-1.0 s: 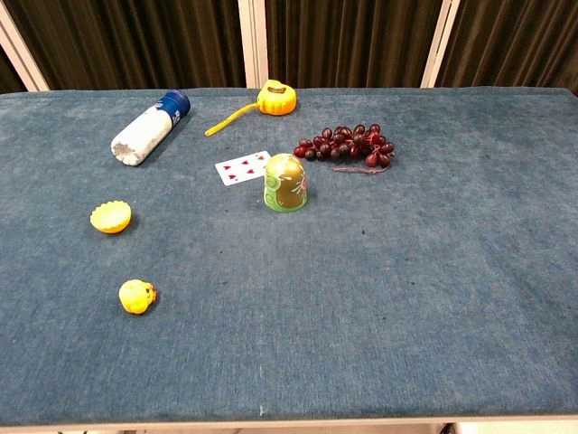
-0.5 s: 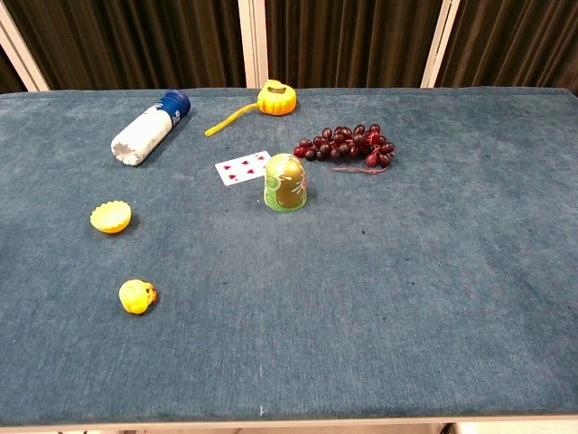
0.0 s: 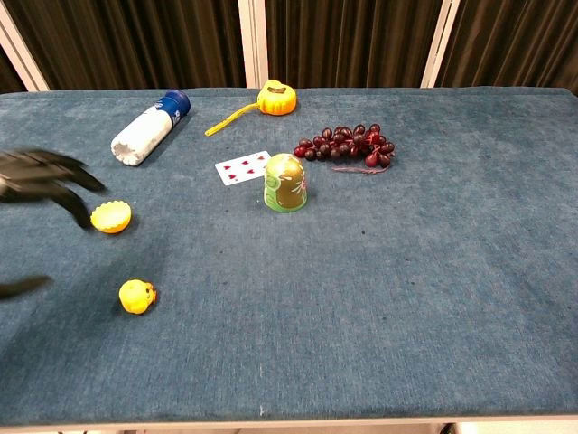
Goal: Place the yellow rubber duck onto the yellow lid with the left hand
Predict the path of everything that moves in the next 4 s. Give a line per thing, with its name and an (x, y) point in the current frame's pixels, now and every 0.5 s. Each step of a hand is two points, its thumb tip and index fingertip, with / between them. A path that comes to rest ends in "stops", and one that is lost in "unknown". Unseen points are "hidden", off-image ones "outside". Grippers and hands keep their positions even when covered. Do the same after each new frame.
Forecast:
yellow rubber duck: (137, 297) (137, 297) (137, 297) (132, 275) (114, 184) (100, 198) (105, 205) (106, 210) (108, 213)
left five-fingered robot hand: (49, 280)/(88, 227) (113, 305)/(145, 266) (118, 312)/(150, 274) (122, 285)/(140, 261) (105, 193)/(118, 172) (91, 207)/(105, 185) (97, 214)/(110, 193) (96, 217)/(112, 196) (70, 191)/(95, 153)

